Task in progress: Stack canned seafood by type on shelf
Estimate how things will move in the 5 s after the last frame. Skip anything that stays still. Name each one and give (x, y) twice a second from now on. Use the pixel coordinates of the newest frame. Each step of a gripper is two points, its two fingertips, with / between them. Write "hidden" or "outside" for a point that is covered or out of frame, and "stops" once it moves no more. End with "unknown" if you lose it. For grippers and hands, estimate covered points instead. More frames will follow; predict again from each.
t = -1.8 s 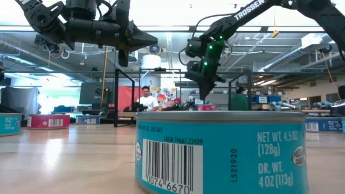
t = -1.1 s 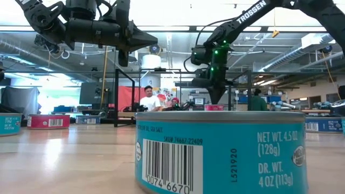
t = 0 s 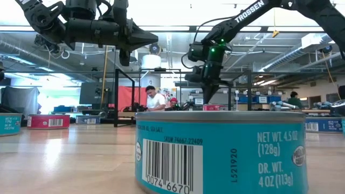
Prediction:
robot's left gripper: (159, 39)/(159, 38) (159, 38)/(159, 38) (159, 39)/(159, 38) (157, 50)/(157, 50) (156, 44)/(156, 44) (151, 23)/(151, 23) (150, 19)/(150, 18) (153, 31)/(153, 31) (120, 25)/(120, 25) (102, 53)/(102, 53) (92, 82)/(92, 82)
robot's right gripper: (204, 103)/(205, 103) (191, 99)/(191, 99) (199, 107)/(199, 107) (201, 107)/(201, 107) (199, 93)/(199, 93) (181, 49)/(181, 49) (179, 35)/(179, 35) (230, 23)/(230, 23) (229, 16)/(229, 16) (223, 19)/(223, 19) (222, 19)/(223, 19)

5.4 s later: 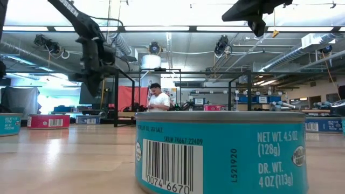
blue seafood can: (88, 120) (88, 120) (87, 120) (84, 120) (79, 120) (77, 121) stops
pink seafood can: (49, 122) (49, 122) (49, 122) (49, 122) (49, 122) (49, 122) (49, 122) (49, 122) (41, 122) (33, 122) (30, 122)
robot's left gripper: (95, 98)/(95, 98) (94, 109)/(94, 109) (90, 117)/(90, 117) (79, 118)/(79, 118) (80, 116)/(80, 116) (76, 118)/(76, 118) (82, 93)/(82, 93) (81, 89)/(81, 89) (76, 106)/(76, 106) (52, 117)/(52, 117) (74, 108)/(74, 108)

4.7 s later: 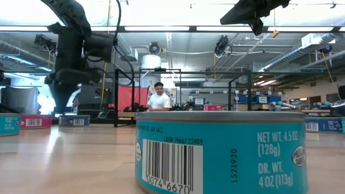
blue seafood can: (74, 121) (74, 121) (74, 121) (70, 122) (102, 123) (133, 116) (164, 106) (170, 106) (172, 106) (169, 106) (167, 107)
robot's left gripper: (63, 112)/(63, 112) (78, 110)/(78, 110) (72, 118)/(72, 118) (63, 120)/(63, 120) (95, 117)/(95, 117) (126, 123)/(126, 123) (150, 68)/(150, 68) (143, 64)/(143, 64) (134, 45)/(134, 45) (131, 48)/(131, 48) (134, 53)/(134, 53)
robot's right gripper: (220, 23)/(220, 24) (220, 22)/(220, 23) (220, 22)/(220, 22) (220, 22)/(220, 22) (220, 21)/(220, 21) (222, 12)/(222, 13) (224, 8)/(224, 8) (217, 8)/(217, 9) (188, 15)/(189, 17) (181, 24)/(188, 33) (165, 60)/(186, 74)

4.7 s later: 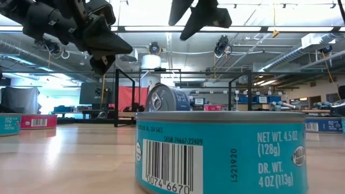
blue seafood can: (168, 106) (166, 107) (165, 108) (162, 107) (161, 96) (168, 87) (176, 95) (178, 102) (181, 108) stops
robot's left gripper: (132, 50)/(132, 50) (134, 54)/(134, 54) (133, 58)/(133, 58) (133, 60)/(133, 60) (137, 55)/(137, 54) (138, 53)/(138, 53) (138, 54)/(138, 54) (139, 55)/(139, 54) stops
robot's right gripper: (172, 27)/(184, 42) (161, 69)/(184, 79) (156, 98)/(179, 101) (160, 97)/(169, 99) (158, 71)/(167, 76) (167, 76)/(175, 79) (179, 92)/(186, 95) (182, 97)/(189, 100) (184, 100)/(195, 104) (183, 92)/(186, 93) (184, 105)/(184, 105)

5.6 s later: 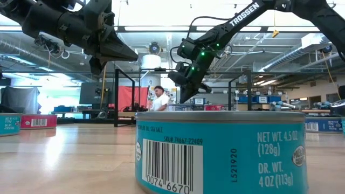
teal tuna can: (344, 126) (344, 126) (344, 126) (344, 126) (344, 126) (344, 126) (344, 126) (344, 126) (344, 126) (344, 125) (338, 134)
robot's right gripper: (181, 102)/(182, 103) (183, 82)/(183, 82) (196, 49)/(196, 49) (308, 53)/(308, 53) outside outside outside outside outside outside outside

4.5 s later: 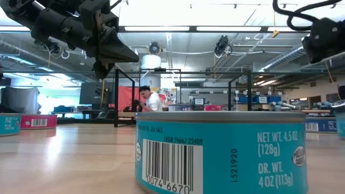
teal tuna can: (344, 125) (338, 134) (337, 136) (334, 138) (333, 138) (333, 138) hidden hidden hidden hidden (167, 107)
robot's left gripper: (139, 59)/(139, 59) (137, 62)/(137, 62) (137, 62)/(137, 62) (136, 66)/(136, 66) (148, 71)/(148, 71) (162, 86)/(162, 86) (175, 103)/(175, 103) (170, 107)/(170, 107) (164, 115)/(164, 115) (173, 118)/(173, 118) (170, 123)/(170, 123)
robot's right gripper: outside outside outside (314, 121)/(313, 121) outside (310, 117)/(309, 118) (227, 91)/(227, 91) (205, 121)/(204, 122) (174, 116)/(175, 116) (181, 125)/(181, 125) (173, 102)/(173, 102)

